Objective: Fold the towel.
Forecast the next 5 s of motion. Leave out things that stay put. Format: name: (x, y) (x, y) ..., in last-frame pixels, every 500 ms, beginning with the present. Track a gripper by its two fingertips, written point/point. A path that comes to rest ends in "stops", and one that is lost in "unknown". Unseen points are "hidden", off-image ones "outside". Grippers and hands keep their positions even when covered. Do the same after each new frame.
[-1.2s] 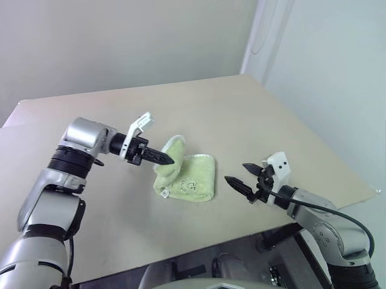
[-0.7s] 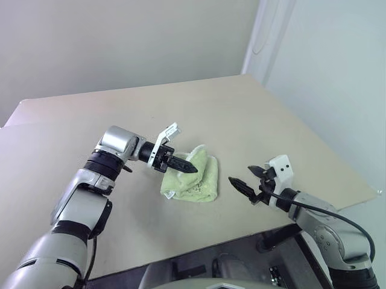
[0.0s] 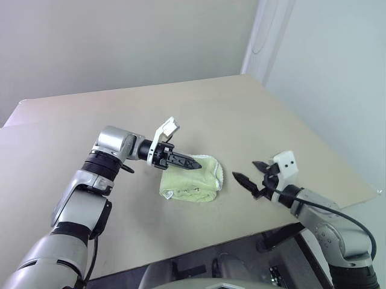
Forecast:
light green towel: (191, 178) (192, 178) (190, 179) (189, 181) (189, 179) (189, 179) (189, 179) (188, 179) (192, 174) (215, 151) (281, 128)
left gripper: (201, 167)/(198, 164) (181, 175)/(177, 167) (184, 179)/(181, 167) (183, 184)/(181, 170) (177, 160)/(174, 151) (174, 157)/(169, 149) (175, 158)/(170, 150) (175, 159)/(170, 151) (174, 159)/(168, 151) (172, 157)/(167, 149) (175, 154)/(170, 145)
right gripper: (232, 172)/(252, 162) (206, 149)/(224, 137) (189, 182)/(204, 168) (189, 192)/(205, 179) (191, 171)/(207, 152) (186, 201)/(195, 174) (185, 205)/(191, 178) (186, 201)/(190, 177) (192, 184)/(193, 178) (213, 155)/(215, 151) (274, 130)/(276, 126)

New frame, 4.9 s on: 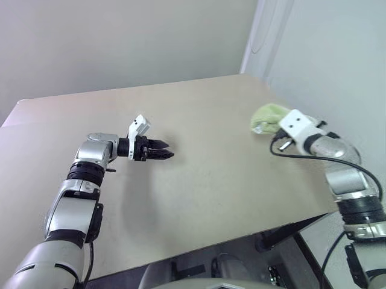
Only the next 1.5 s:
light green towel: (279, 123) (289, 148) (287, 149) (286, 151)
right gripper: (273, 125)/(275, 122) (278, 149)/(281, 144) (267, 142)/(281, 133) (251, 132)/(272, 120)

